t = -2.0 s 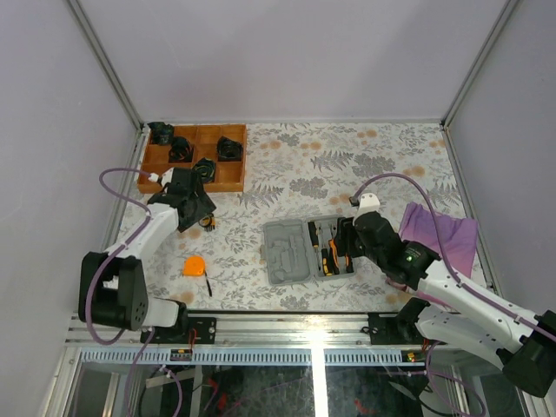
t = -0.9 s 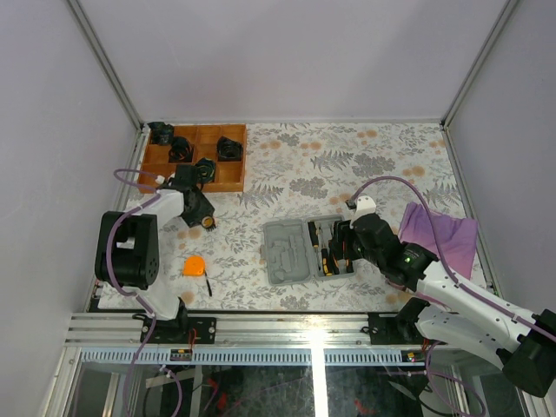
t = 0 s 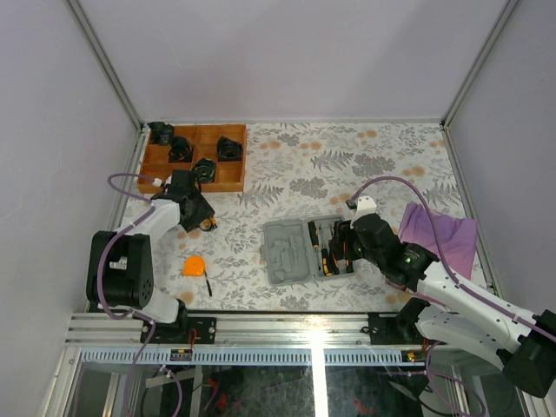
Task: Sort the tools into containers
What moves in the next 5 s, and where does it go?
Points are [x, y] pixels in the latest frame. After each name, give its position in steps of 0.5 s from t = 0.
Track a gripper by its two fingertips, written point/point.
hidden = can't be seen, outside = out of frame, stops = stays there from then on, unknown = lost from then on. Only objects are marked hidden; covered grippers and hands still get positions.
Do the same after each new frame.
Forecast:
black tape roll: [206, 224] [206, 225] [207, 225] hidden hidden hidden hidden [278, 275] stops
robot's left gripper: [198, 224]/[209, 215] [195, 228]/[209, 217] [199, 228]/[209, 221] [219, 222]/[229, 217] [267, 243]/[278, 242] [274, 262]/[286, 263] [273, 269]/[286, 271] [269, 270]/[286, 272] [266, 264]/[281, 264] [260, 270]/[269, 269] [267, 271]/[273, 270]
robot's right gripper: [330, 244]/[346, 240] [330, 245]/[346, 241] [330, 245]/[346, 241] [332, 244]/[348, 240] [333, 244]/[349, 240] [333, 244]/[349, 240] [333, 245]/[349, 241] [333, 245]/[349, 242] [329, 250]/[342, 246] [301, 262]/[309, 260] [288, 269]/[293, 268]

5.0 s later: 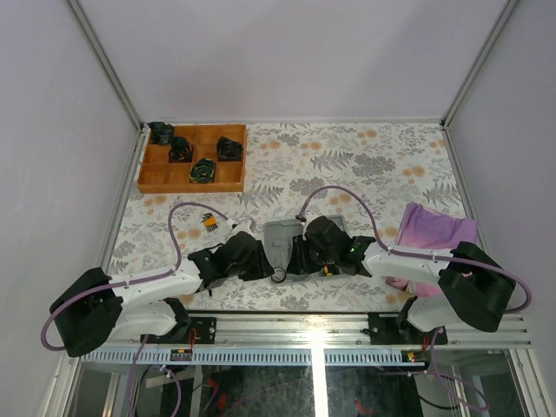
robot's left gripper: [267, 271]/[273, 270] [266, 273]/[272, 272] [267, 274]/[273, 273] [269, 274]/[272, 273] [268, 274]/[271, 273] [267, 273]/[270, 273] [266, 272]/[272, 272] [251, 254]/[266, 250] [196, 259]/[220, 242] [181, 270]/[203, 247] [185, 276]/[206, 253]
robot's right gripper: [287, 270]/[292, 269] [284, 271]/[287, 270] [284, 272]/[285, 272] [283, 272]/[283, 272] [282, 273]/[282, 273] [282, 275]/[282, 275] [282, 274]/[284, 273] [290, 261]/[300, 257] [299, 261]/[313, 256] stops

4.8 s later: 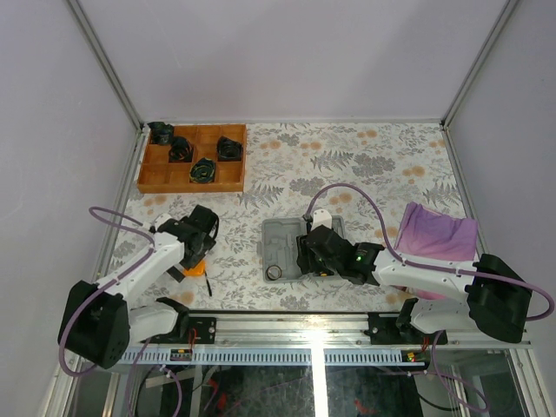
orange tape measure: [194, 266] [195, 265] [199, 264] [233, 249] [277, 235] [297, 240] [301, 241] [310, 237] [320, 231] [325, 224] [325, 227]
robot's left gripper: [181, 273]/[202, 249] [189, 275]/[208, 254] [193, 269]/[206, 256] [225, 241]/[238, 232] [275, 236]/[284, 235] [299, 241]/[302, 243] [303, 244]/[306, 245] [303, 242]/[307, 244] [288, 232]/[300, 234] [255, 229]/[278, 228] [248, 245]/[267, 243]
robot's right gripper: [298, 261]/[312, 257] [299, 262]/[312, 258] [300, 260]/[314, 256] [304, 250]/[321, 244] [304, 248]/[320, 230] [294, 258]/[309, 227] [292, 256]/[306, 226] [292, 249]/[303, 228] [307, 237]/[323, 222] [318, 224]/[337, 216] [319, 235]/[338, 230]

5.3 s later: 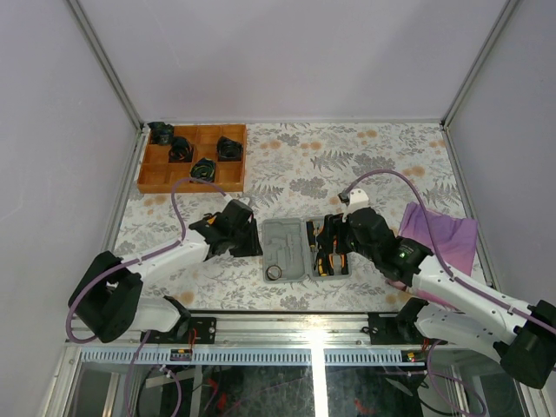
black tape roll: [274, 273] [278, 276] [287, 282] stops
orange tape measure: [326, 229] hidden hidden hidden [299, 242] [282, 242] stops
robot's left gripper: [255, 252]/[261, 251] [262, 254]/[263, 254] [271, 264]/[273, 263] [260, 261]/[270, 258] [263, 259]/[267, 258] stops
robot's right gripper: [318, 238]/[336, 232] [320, 240]/[338, 235] [320, 240]/[339, 236] [318, 242]/[336, 238] [292, 242]/[309, 238] [272, 243]/[289, 238] [271, 243]/[289, 237] [272, 243]/[290, 237] [272, 243]/[291, 237] [274, 240]/[289, 234] [276, 236]/[285, 232]

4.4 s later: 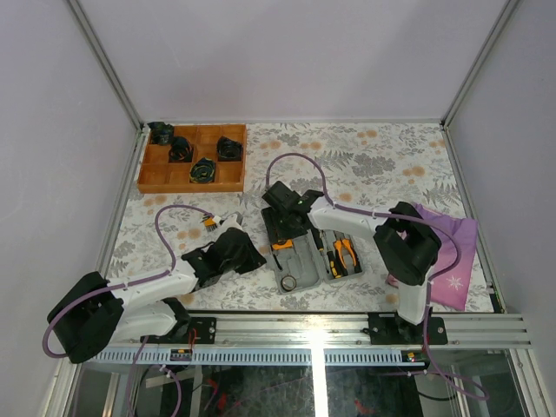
robot's right gripper: [274, 242]/[291, 236] [276, 236]/[285, 231] [277, 234]/[285, 229] [275, 236]/[282, 228] [278, 236]/[284, 229] [279, 235]/[283, 230] [280, 237]/[285, 231] [279, 234]/[282, 229] [280, 235]/[285, 229] [270, 228]/[277, 223] [270, 241]/[275, 238]

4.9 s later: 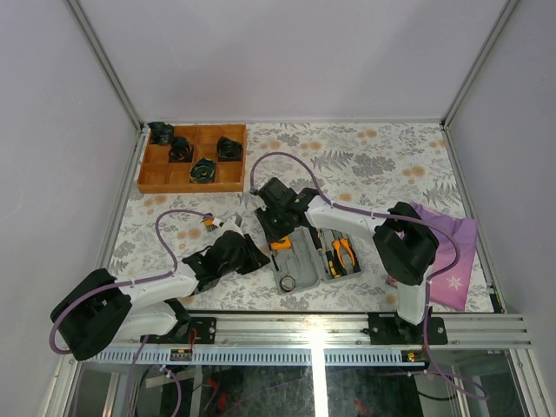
hex key set in orange holder: [209, 222] [209, 222] [209, 222] hidden [209, 222] [209, 222] [211, 222] [216, 231] [265, 250] [294, 262] [299, 265]
robot's left gripper: [265, 259]/[268, 258] [265, 259]/[268, 258] [257, 257]/[266, 254] [215, 227]/[231, 215] [196, 236]/[215, 223] [196, 227]/[213, 216] [203, 220]/[212, 215] [209, 226]/[217, 221] [275, 245]/[285, 244] [298, 260]/[307, 259] [295, 261]/[313, 257]
robot's right gripper: [268, 240]/[275, 237] [272, 243]/[277, 241] [272, 244]/[282, 238] [286, 228]/[300, 220] [303, 243]/[318, 235] [304, 247]/[319, 240] [303, 247]/[318, 240] [311, 241]/[327, 235] [337, 227]/[355, 224] [347, 230]/[365, 229] [347, 232]/[366, 231]

